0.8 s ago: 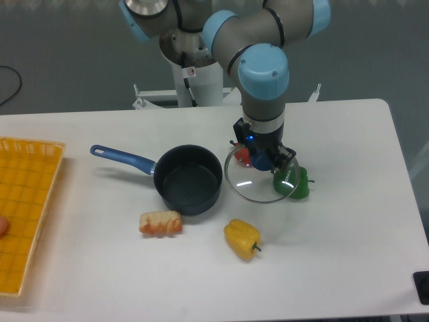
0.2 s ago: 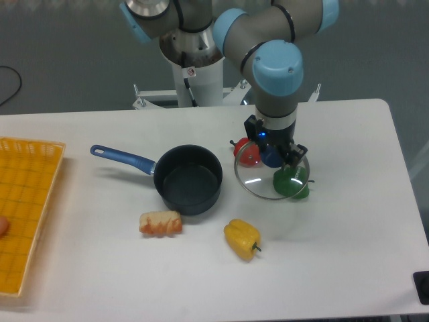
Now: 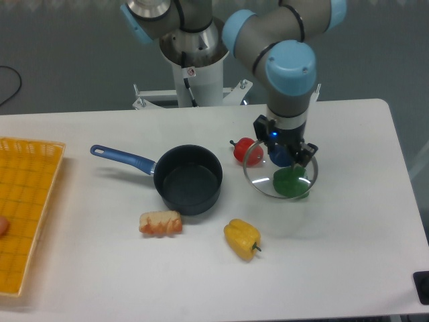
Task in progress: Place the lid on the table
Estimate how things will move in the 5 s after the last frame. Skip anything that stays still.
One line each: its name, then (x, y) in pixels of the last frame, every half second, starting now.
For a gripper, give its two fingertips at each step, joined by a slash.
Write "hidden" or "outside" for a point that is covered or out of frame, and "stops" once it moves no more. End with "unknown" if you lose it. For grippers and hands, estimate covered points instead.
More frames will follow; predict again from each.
glass lid with blue knob: (280, 168) (292, 176) (304, 189) (314, 202) (320, 216) (320, 227) (316, 231) (310, 229) (304, 227) stops
gripper: (290, 164)/(273, 153) (303, 174)/(286, 164) (310, 186)/(292, 176) (328, 197)/(309, 188) (330, 213)/(312, 204) (332, 225)/(313, 216) (327, 230)/(309, 221) (319, 226)/(301, 216) (315, 224)/(297, 214) stops

